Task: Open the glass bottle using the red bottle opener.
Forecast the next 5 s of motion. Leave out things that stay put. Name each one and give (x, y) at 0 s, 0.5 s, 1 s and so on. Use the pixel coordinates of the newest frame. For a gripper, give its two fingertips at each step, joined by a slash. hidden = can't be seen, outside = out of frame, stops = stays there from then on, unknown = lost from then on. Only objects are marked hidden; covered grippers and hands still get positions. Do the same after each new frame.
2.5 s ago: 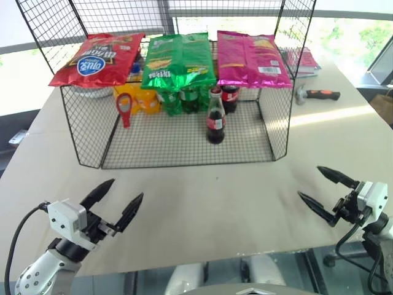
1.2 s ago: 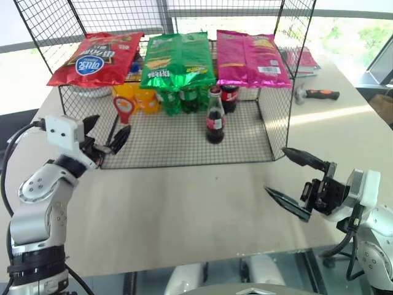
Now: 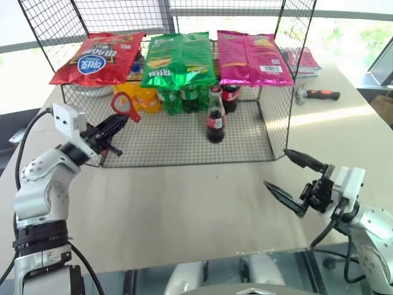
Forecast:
red bottle opener: (125, 106) (147, 118) (186, 134) (212, 146) (214, 149) (218, 151) (228, 160) (244, 156) (252, 147) (256, 147) (260, 146)
glass cola bottle: (216, 120) (216, 120) (216, 120) (215, 120) (214, 120) (214, 120) (212, 119) (215, 118) (217, 117) (218, 123) (219, 129)
left gripper: (125, 114)/(129, 116) (147, 126)/(150, 128) (184, 146)/(187, 149) (209, 159)/(213, 162) (211, 159)/(214, 162) (215, 162)/(219, 165) (208, 159)/(208, 178) (201, 131)/(209, 149) (206, 106)/(220, 116) (212, 112)/(227, 123) (219, 117)/(234, 129)
right gripper: (284, 151)/(263, 181) (264, 154)/(250, 185) (235, 152)/(228, 180) (215, 154)/(211, 175) (211, 167)/(210, 183) (211, 172)/(208, 177) (220, 179)/(219, 184) (238, 169)/(236, 172) (250, 156)/(247, 159) (253, 155)/(250, 158) (257, 155)/(253, 158)

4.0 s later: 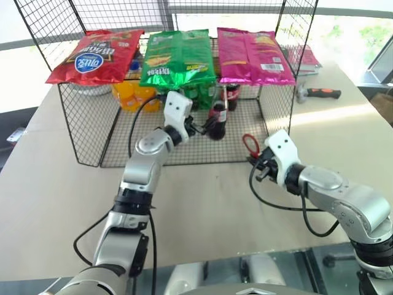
red bottle opener: (252, 147) (256, 147) (260, 146) (266, 136) (257, 128) (249, 132) (248, 132) (247, 133) (242, 135) (233, 137) (232, 136)
glass cola bottle: (217, 117) (218, 123) (219, 129) (221, 158) (232, 161) (220, 164) stops
red bottle cap: (221, 87) (219, 92) (217, 97) (222, 126) (248, 135) (222, 140) (221, 139) (222, 136) (223, 138) (221, 135) (222, 134)
left gripper: (206, 106)/(220, 116) (212, 112)/(227, 123) (219, 117)/(234, 129) (226, 145)/(239, 163) (236, 147)/(251, 168) (226, 151)/(239, 171) (224, 148)/(237, 170) (223, 143)/(236, 168) (224, 142)/(239, 164) (225, 146)/(238, 162) (226, 146)/(239, 162)
right gripper: (250, 156)/(247, 159) (253, 155)/(250, 158) (257, 155)/(253, 158) (264, 144)/(260, 146) (257, 127)/(254, 133) (249, 128)/(244, 135) (248, 129)/(243, 135) (247, 130)/(242, 136) (243, 130)/(239, 137) (235, 129)/(234, 137) (233, 125)/(233, 132)

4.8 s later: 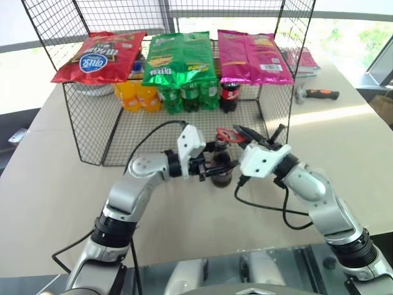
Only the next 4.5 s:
red bottle opener: (232, 136) (231, 135) (230, 135) (230, 133) (247, 120) (263, 108) (276, 153) (280, 176) (288, 174) (280, 177)
red bottle cap: (222, 135) (221, 134) (221, 134) (222, 133) (237, 118) (252, 103) (259, 116) stops
left gripper: (226, 146)/(239, 162) (226, 145)/(239, 162) (226, 145)/(238, 162) (227, 144)/(239, 162) (231, 145)/(243, 163) (235, 146)/(246, 164) stops
right gripper: (233, 126)/(233, 133) (233, 124)/(232, 131) (233, 122)/(232, 128) (235, 119)/(233, 124) (248, 113)/(245, 119) (262, 107)/(258, 114) (269, 164)/(264, 169) (272, 186)/(263, 194) (291, 171)/(274, 188) (300, 162)/(282, 179)

